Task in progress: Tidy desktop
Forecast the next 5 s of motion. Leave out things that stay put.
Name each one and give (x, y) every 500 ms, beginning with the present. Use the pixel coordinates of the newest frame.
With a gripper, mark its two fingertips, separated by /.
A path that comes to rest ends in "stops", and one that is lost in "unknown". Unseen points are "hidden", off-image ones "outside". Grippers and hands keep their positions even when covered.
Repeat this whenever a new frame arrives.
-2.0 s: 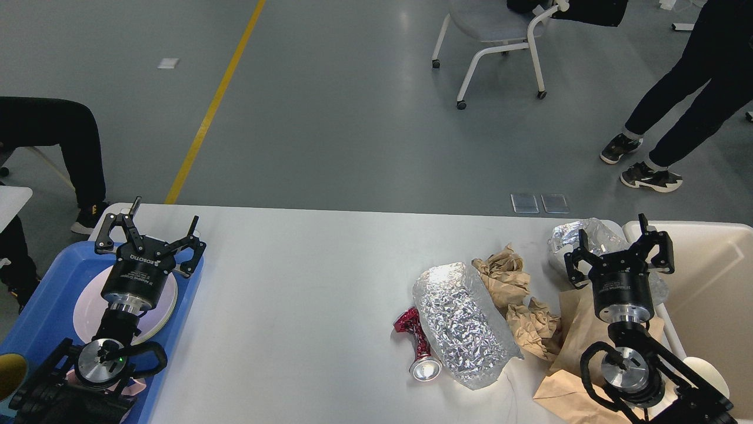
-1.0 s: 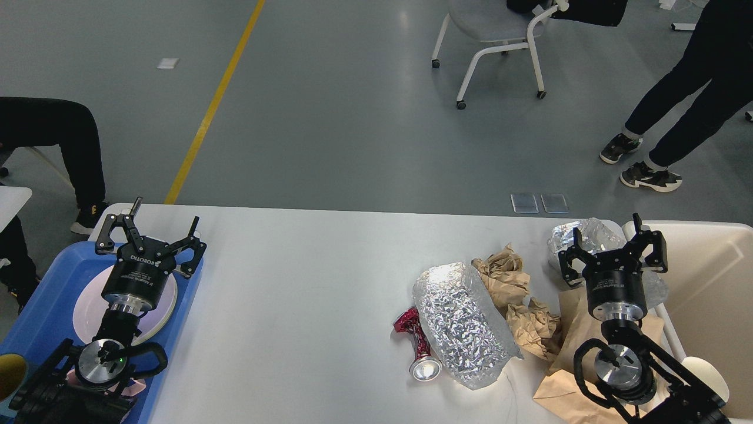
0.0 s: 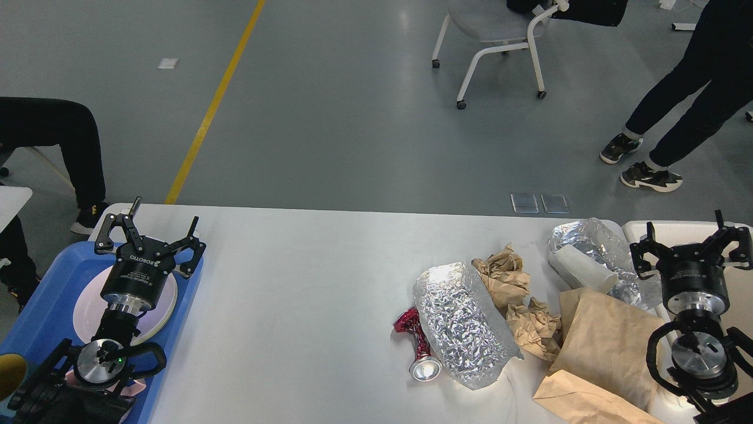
robot's right gripper: (715, 210)/(653, 221) (683, 204)/(624, 217) (638, 179)/(582, 200) (626, 179)/(574, 202) (645, 129)/(611, 172) (578, 131)/(589, 173) (520, 166)/(560, 194) (501, 242)/(570, 251) (544, 260)/(621, 263) (589, 257)/(659, 274) (569, 326)/(623, 367)

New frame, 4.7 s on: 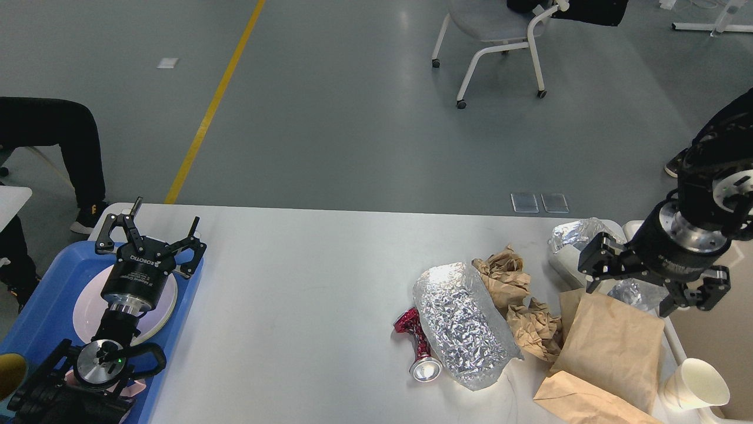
brown paper bag: (605, 357) (605, 357) (605, 358) (602, 371) (601, 369) (602, 343) (603, 317) (634, 282) (682, 257) (738, 264) (729, 287)
open foil tray: (606, 264) (606, 264) (606, 264) (607, 266) (604, 263) (597, 252) (591, 243) stops
white paper cup: (585, 270) (585, 270) (585, 270) (586, 271) (583, 267) (577, 254) (572, 243) stops
crinkled oval foil sheet: (464, 325) (464, 325) (464, 325) (464, 325) (456, 327) (447, 328) (439, 329) stops
crushed red can: (418, 344) (418, 344) (418, 344) (418, 344) (409, 345) (399, 345) (389, 345) stops
crumpled brown paper: (534, 329) (534, 329) (534, 329) (533, 329) (526, 332) (519, 335) (512, 337) stops
robot's right gripper: (594, 288)/(661, 308) (577, 334)/(620, 383) (575, 368)/(605, 420) (582, 414)/(582, 414) (579, 422)/(579, 422) (590, 408)/(590, 408) (631, 327)/(631, 327) (650, 297)/(650, 297) outside outside outside

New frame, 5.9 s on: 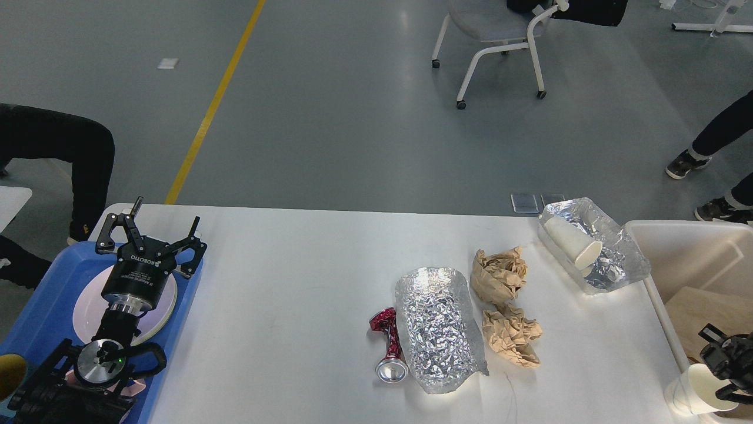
brown paper bag: (714, 327) (722, 366) (730, 387) stops
robot's right gripper: (726, 341)/outside (726, 322)/outside (735, 269)/outside (628, 221)/(689, 237) (583, 231)/(658, 239) (585, 233)/(660, 242) (617, 219)/(679, 243) (644, 242)/(682, 280) (610, 264)/(638, 303) (605, 272)/(632, 311) (613, 282)/(623, 296)

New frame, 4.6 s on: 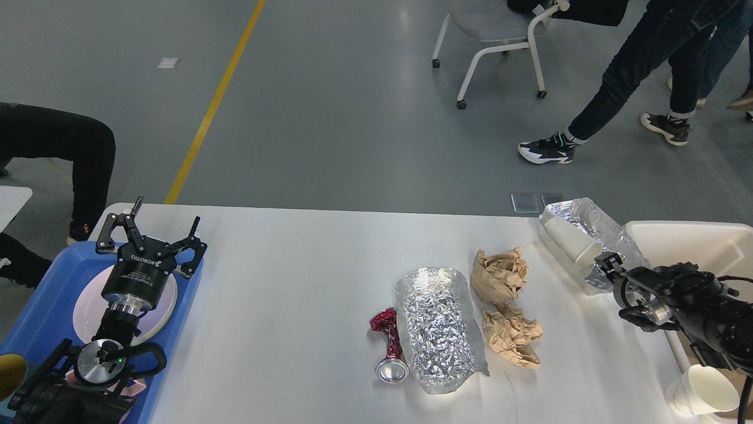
open foil tray: (594, 245) (595, 247) (597, 250) (606, 246) (650, 239) (694, 232) (727, 246) (733, 282) (719, 310) (713, 323) hidden
white paper cup: (573, 243) (574, 246) (576, 250) (587, 244) (637, 233) (687, 221) (723, 241) (731, 282) (706, 314) (701, 326) hidden
robot's right gripper: (607, 272)/(632, 308) (613, 287)/(620, 296) (616, 297)/(616, 297) (630, 288)/(630, 288) (700, 262)/(700, 262) outside outside outside outside outside outside

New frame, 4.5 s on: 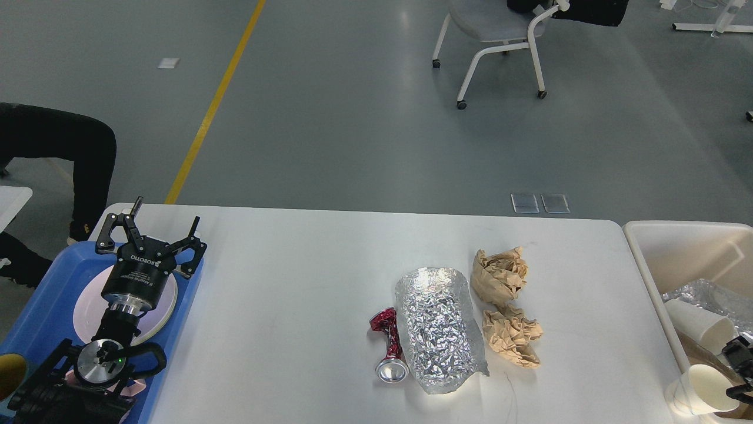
crinkled oval foil sheet: (439, 329) (439, 329) (439, 329) (439, 329) (439, 329) (439, 329) (439, 329) (439, 329) (439, 329) (435, 335) (428, 343)
crushed red can: (389, 345) (389, 345) (389, 345) (389, 345) (389, 345) (389, 345) (389, 345) (389, 345) (389, 345) (386, 346) (360, 352)
robot's right gripper: outside outside (742, 238)/outside (609, 205)/(674, 203) (573, 242)/(648, 242) (539, 256)/(609, 268) (478, 328)/(530, 358) (447, 364)/(482, 407) (452, 364)/(480, 405) (457, 392)/(457, 392) (455, 395)/(455, 395)

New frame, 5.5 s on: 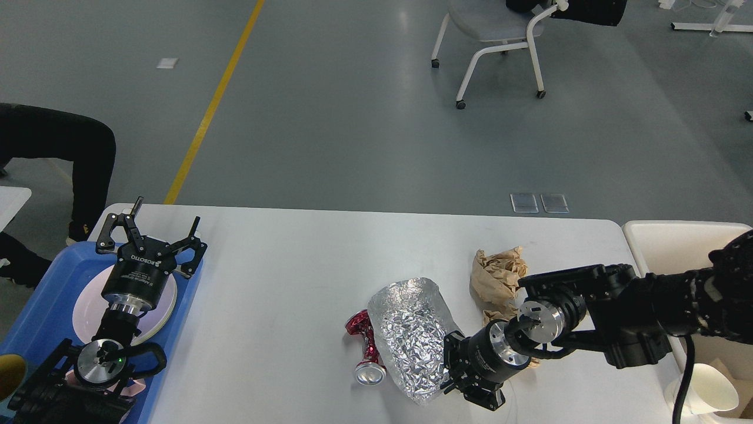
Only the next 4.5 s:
crinkled oval foil sheet: (415, 338) (430, 286) (506, 256) (589, 228) (678, 233) (722, 269) (709, 295) (708, 313) (711, 321) (706, 335)
crushed red can: (366, 347) (364, 347) (371, 347) (379, 347) stops
robot's right gripper: (448, 394)/(448, 394) (470, 341)/(470, 341) (594, 262)/(594, 262) (637, 256)/(637, 256) outside outside outside outside outside outside

